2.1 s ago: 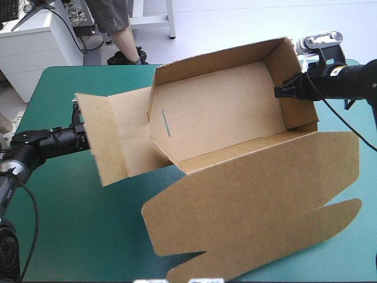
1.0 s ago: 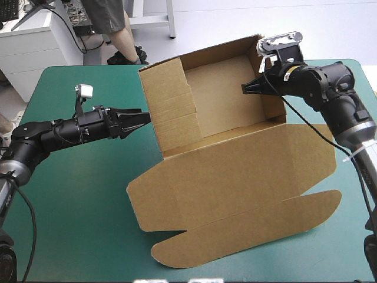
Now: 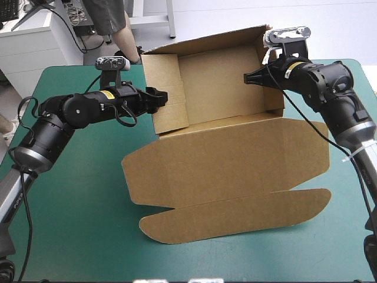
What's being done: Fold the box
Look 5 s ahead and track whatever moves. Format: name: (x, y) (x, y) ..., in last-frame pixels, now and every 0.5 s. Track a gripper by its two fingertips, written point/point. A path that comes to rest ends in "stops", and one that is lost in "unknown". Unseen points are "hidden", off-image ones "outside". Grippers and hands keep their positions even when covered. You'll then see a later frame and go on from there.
brown cardboard box: (223, 140) (224, 135) (220, 174) (212, 185) (209, 190) (207, 194) (206, 196) (206, 196) (206, 196) (206, 196) (214, 194)
left gripper: (167, 96)/(164, 102) (178, 95)/(169, 98) (181, 118)/(171, 121) (177, 125)/(166, 130) (177, 130)/(165, 135) (180, 127)/(170, 133) (172, 118)/(166, 124) (158, 107)/(155, 111) (142, 134)/(139, 137) (132, 190)/(130, 194) (132, 201)/(129, 205)
right gripper: (244, 78)/(262, 83) (248, 77)/(265, 82) (240, 102)/(257, 106) (231, 113)/(249, 118) (229, 119)/(246, 125) (228, 125)/(240, 134) (232, 118)/(242, 129) (239, 105)/(249, 114) (241, 105)/(250, 115) (235, 117)/(244, 130) (234, 118)/(247, 128)

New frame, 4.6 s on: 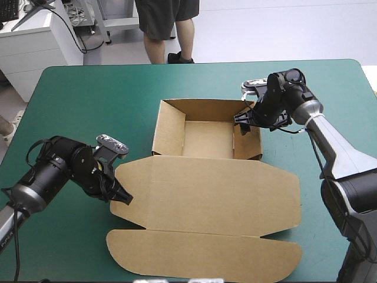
brown cardboard box: (206, 196) (216, 193) (227, 190) (272, 168) (308, 150) stops
left gripper: (131, 199)/(128, 202) (132, 202)/(129, 205) (133, 205)/(130, 208) (133, 204)/(130, 208) (133, 203)/(130, 207) (133, 202)/(130, 207) (134, 202)/(130, 206) (131, 201)/(128, 205) (123, 211)/(119, 216) (119, 230)/(115, 235) (122, 242)/(118, 247)
right gripper: (234, 119)/(243, 133) (234, 117)/(247, 127) (235, 115)/(252, 121) (294, 102)/(311, 109) (340, 90)/(357, 98) (337, 83)/(353, 92) (334, 77)/(350, 87) (313, 89)/(326, 96) (286, 138)/(295, 138) (285, 193)/(293, 192) (287, 237)/(294, 235)

